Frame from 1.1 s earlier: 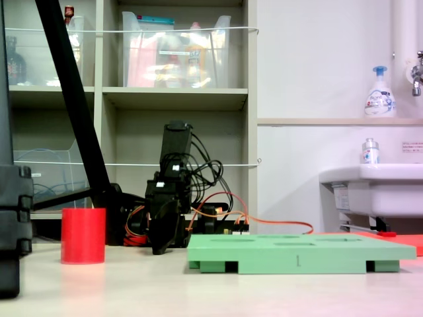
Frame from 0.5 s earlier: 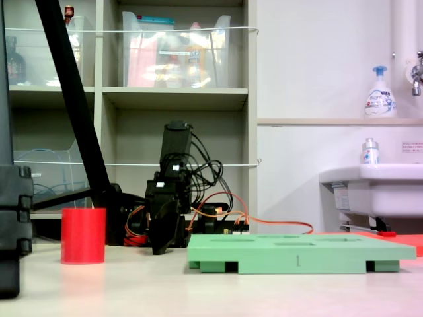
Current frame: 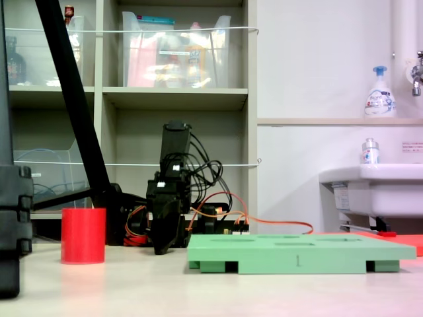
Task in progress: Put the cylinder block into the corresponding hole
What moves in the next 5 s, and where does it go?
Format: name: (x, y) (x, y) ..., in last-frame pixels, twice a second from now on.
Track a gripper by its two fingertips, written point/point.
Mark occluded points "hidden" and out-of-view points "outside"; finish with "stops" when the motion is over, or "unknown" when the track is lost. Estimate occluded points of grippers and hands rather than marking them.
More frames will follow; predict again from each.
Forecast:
red cylinder block: (83, 236) (83, 236) (83, 236) (83, 236) (83, 236) (83, 236) (86, 236) (116, 169) (181, 178) (223, 192) (231, 214)
gripper: (173, 282)/(168, 263) (147, 248)/(168, 211) (127, 247)/(162, 194) (107, 270)/(145, 210) (90, 296)/(126, 236) (75, 293)/(99, 255) (79, 294)/(102, 257) (102, 220)/(133, 179) (193, 208)/(222, 169) (208, 257)/(241, 219) (216, 266)/(250, 228)

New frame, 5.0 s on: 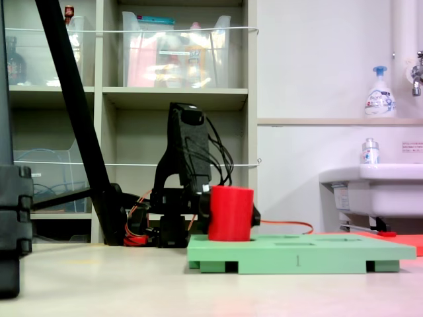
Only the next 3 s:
red cylinder block: (231, 214) (236, 220) (233, 235) stops
gripper: (216, 266)/(250, 228) (222, 272)/(256, 234) (205, 278)/(251, 226) (210, 221)/(238, 174) (174, 246)/(177, 209) (181, 283)/(185, 262) (176, 282)/(178, 262)

